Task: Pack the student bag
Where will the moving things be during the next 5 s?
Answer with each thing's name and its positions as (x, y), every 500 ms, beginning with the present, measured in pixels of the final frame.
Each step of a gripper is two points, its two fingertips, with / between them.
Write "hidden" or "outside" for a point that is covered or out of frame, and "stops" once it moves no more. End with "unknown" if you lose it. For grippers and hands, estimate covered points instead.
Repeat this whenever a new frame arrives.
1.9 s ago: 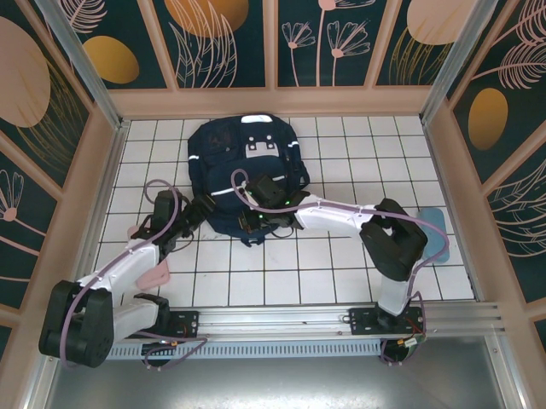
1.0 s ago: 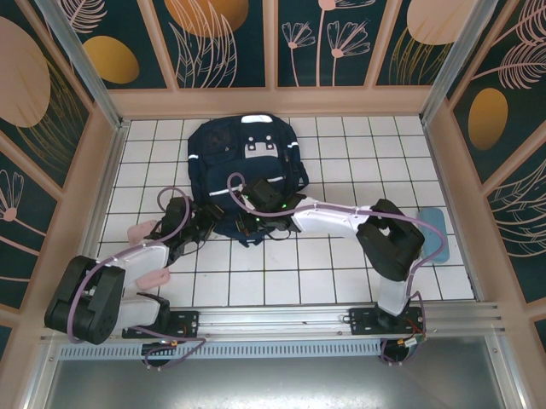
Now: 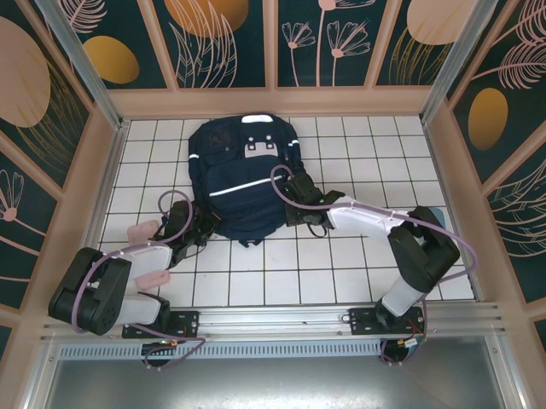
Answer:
navy blue backpack: (247, 177) (262, 180) (269, 181) (269, 181) (268, 180) (268, 177) (267, 175) (266, 175) (266, 175) (266, 175) (268, 180)
robot's left gripper: (215, 220)/(216, 219) (211, 212)/(221, 200) (218, 215)/(230, 202) (227, 224)/(235, 214) (229, 220)/(231, 218) (225, 218)/(226, 217) (229, 215)/(229, 215) (220, 214)/(234, 200) (216, 207)/(233, 195) (220, 211)/(238, 199) (232, 207)/(246, 198)
robot's right gripper: (294, 212)/(295, 212) (290, 231)/(290, 231) (284, 232)/(284, 232) (283, 231)/(283, 231) (286, 230)/(287, 230) (310, 212)/(310, 212) (318, 198)/(318, 198) (314, 174)/(331, 176) (310, 165)/(317, 167) (310, 167)/(314, 168) (313, 170)/(313, 170)

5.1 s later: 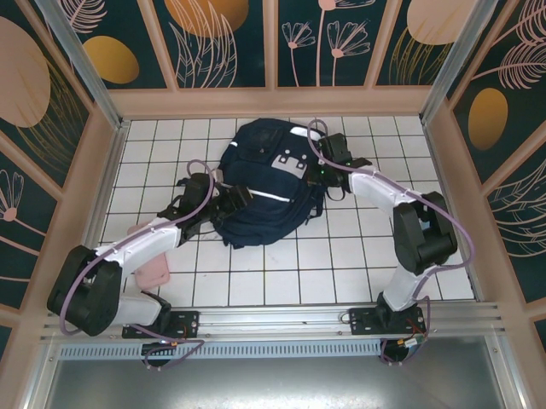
robot's left gripper: (236, 203)/(249, 195) (257, 208)/(267, 202) (259, 209)/(268, 204) (258, 204)/(269, 199) (276, 200)/(291, 202) (283, 201)/(293, 205) (292, 198)/(292, 198) (281, 182)/(297, 188) (217, 172)/(239, 169) (230, 179)/(234, 178) (218, 196)/(231, 193)
robot's right gripper: (311, 175)/(311, 175) (304, 184)/(304, 184) (286, 210)/(286, 210) (290, 200)/(302, 198) (313, 197)/(325, 204) (321, 195)/(331, 204) (320, 187)/(326, 192) (325, 175)/(336, 183) (298, 204)/(311, 210) (301, 202)/(312, 208) (308, 195)/(320, 198)

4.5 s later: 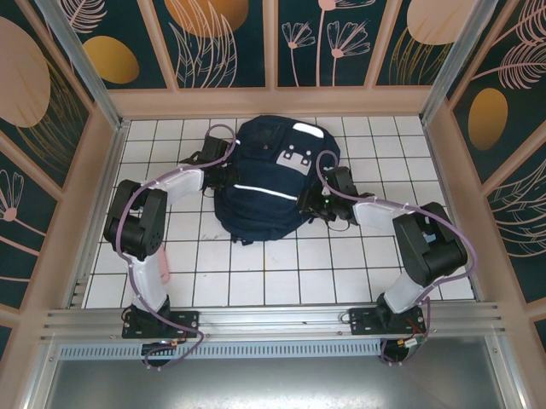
robot's left gripper: (230, 179)/(234, 178) (218, 196)/(231, 193) (222, 189)/(239, 186) (238, 194)/(254, 193) (281, 170)/(290, 169) (287, 164)/(293, 163) (287, 163)/(296, 161) (267, 164)/(283, 168) (261, 190)/(273, 202) (269, 197)/(278, 209) (276, 200)/(278, 204)
robot's right gripper: (300, 202)/(311, 208) (308, 195)/(320, 198) (307, 210)/(317, 208) (311, 208)/(312, 208) (311, 208)/(311, 208) (305, 211)/(305, 211) (293, 216)/(294, 215) (300, 213)/(300, 213) (313, 208)/(313, 208) stops

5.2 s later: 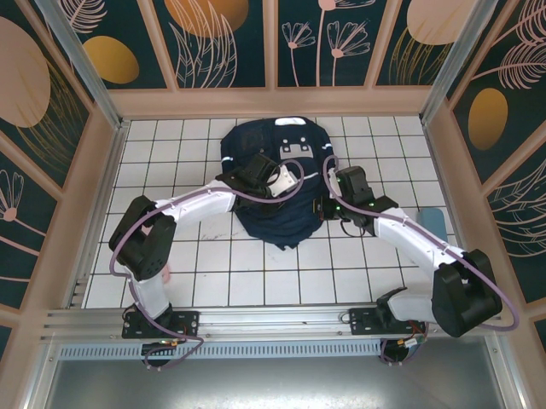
robot's left gripper: (278, 198)/(280, 200) (283, 194)/(283, 195) (288, 185)/(289, 185) (291, 178)/(291, 178) (288, 179)/(288, 180) (288, 179)/(289, 180) (268, 178)/(281, 182) (264, 208)/(277, 209) (267, 207)/(280, 207) (274, 205)/(278, 205) (267, 206)/(267, 206)
robot's right gripper: (316, 206)/(317, 206) (297, 215)/(298, 215) (286, 216)/(286, 216) (293, 208)/(304, 206) (323, 188)/(333, 196) (306, 176)/(314, 184) (293, 171)/(299, 179) (289, 166)/(294, 173) (289, 164)/(294, 172) (289, 163)/(294, 170) (295, 169)/(297, 170)

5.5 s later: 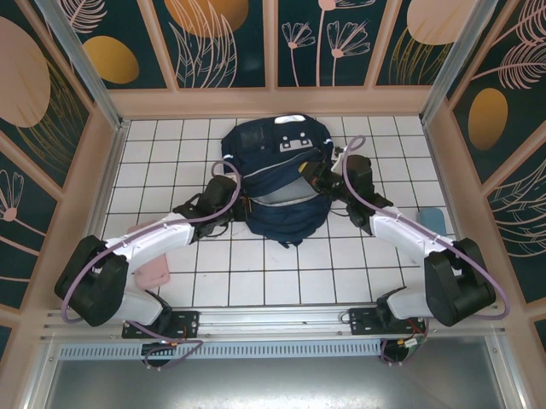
pink pencil case: (149, 255) (149, 255) (149, 255) (149, 255) (162, 247) (174, 239) (185, 233) (197, 232) (214, 230) stops
robot's left gripper: (246, 205)/(246, 205) (236, 194)/(237, 194) (205, 192)/(230, 187) (154, 234)/(181, 218) (152, 242)/(177, 225) (186, 224)/(209, 211) (164, 223)/(190, 208) (179, 239)/(201, 225) (196, 238)/(217, 226) (189, 237)/(210, 221) (194, 241)/(210, 226)
robot's right gripper: (302, 167)/(303, 168) (304, 172)/(305, 173) (306, 173)/(306, 174) (303, 173)/(303, 174) (302, 174)/(302, 175) (301, 173)/(302, 173) (302, 175)/(303, 176) (302, 176)/(303, 177) (320, 180)/(329, 186) (272, 183)/(289, 184) (223, 219)/(235, 217)

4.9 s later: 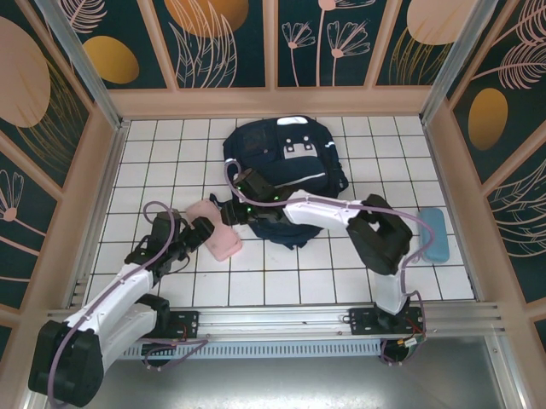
pink pencil case: (214, 230) (214, 230) (215, 229) (219, 227) (222, 226) (223, 224) (223, 221) (220, 221) (217, 221) (205, 202) (198, 191)
robot's left gripper: (192, 241)/(209, 226) (200, 242)/(214, 228) (203, 242)/(217, 226) (212, 239)/(223, 224) (216, 238)/(225, 223) (217, 237)/(222, 224) (218, 228)/(224, 214) (215, 228)/(224, 213) (212, 223)/(219, 217) (195, 217)/(202, 212) (204, 178)/(208, 173)
robot's right gripper: (225, 217)/(238, 215) (224, 222)/(234, 221) (227, 220)/(234, 220) (226, 221)/(235, 222) (229, 218)/(238, 220) (231, 216)/(238, 219) (230, 220)/(238, 223) (228, 223)/(238, 227) (230, 225)/(239, 228) (233, 217)/(248, 221) (245, 184)/(255, 194)

